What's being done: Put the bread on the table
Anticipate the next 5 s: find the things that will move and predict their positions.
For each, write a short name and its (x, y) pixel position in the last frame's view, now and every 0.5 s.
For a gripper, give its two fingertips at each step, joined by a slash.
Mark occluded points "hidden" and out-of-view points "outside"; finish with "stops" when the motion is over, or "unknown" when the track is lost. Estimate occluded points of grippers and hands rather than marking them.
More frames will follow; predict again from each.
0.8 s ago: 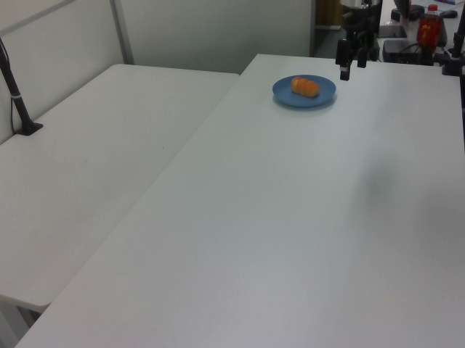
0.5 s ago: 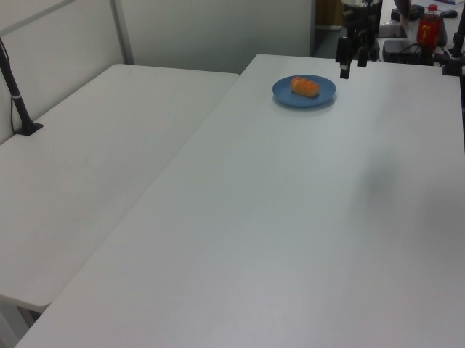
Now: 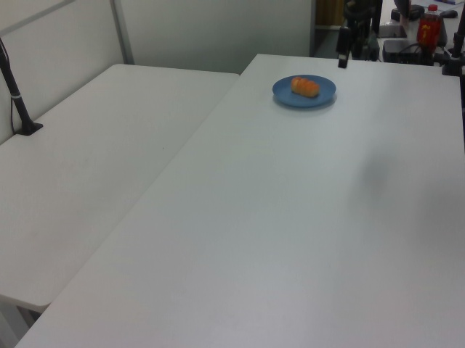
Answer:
golden bread roll: (305, 88) (305, 88) (305, 88) (305, 88) (305, 88) (303, 88) (301, 86) (299, 63) (293, 50) (276, 71) (269, 111)
gripper: (355, 58)/(342, 68) (341, 40)/(327, 51) (332, 53)/(315, 64) (317, 68)/(300, 77) (313, 80)/(297, 90) (307, 87)/(297, 93) (302, 87)/(300, 89) (301, 61)/(298, 62) (292, 49)/(290, 50) (276, 74)/(274, 75) (269, 114)/(268, 115)

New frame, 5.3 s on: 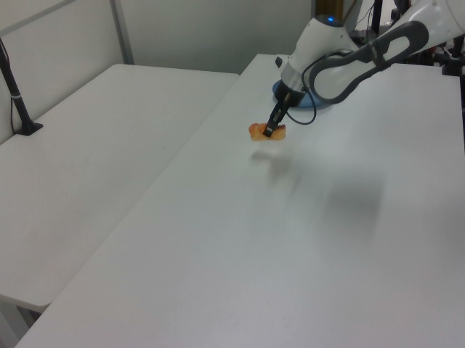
golden bread roll: (267, 132) (268, 143) (270, 146) (271, 146) (272, 148) (273, 149) stops
gripper: (268, 134)/(267, 135) (268, 145)/(267, 147) (270, 147)/(269, 149) (270, 148)/(270, 150) (272, 150)/(271, 152) (274, 150)/(272, 154) (274, 150)/(272, 155) (274, 150)/(273, 155) (277, 145)/(273, 158) (279, 142)/(273, 159) (283, 132)/(273, 146)

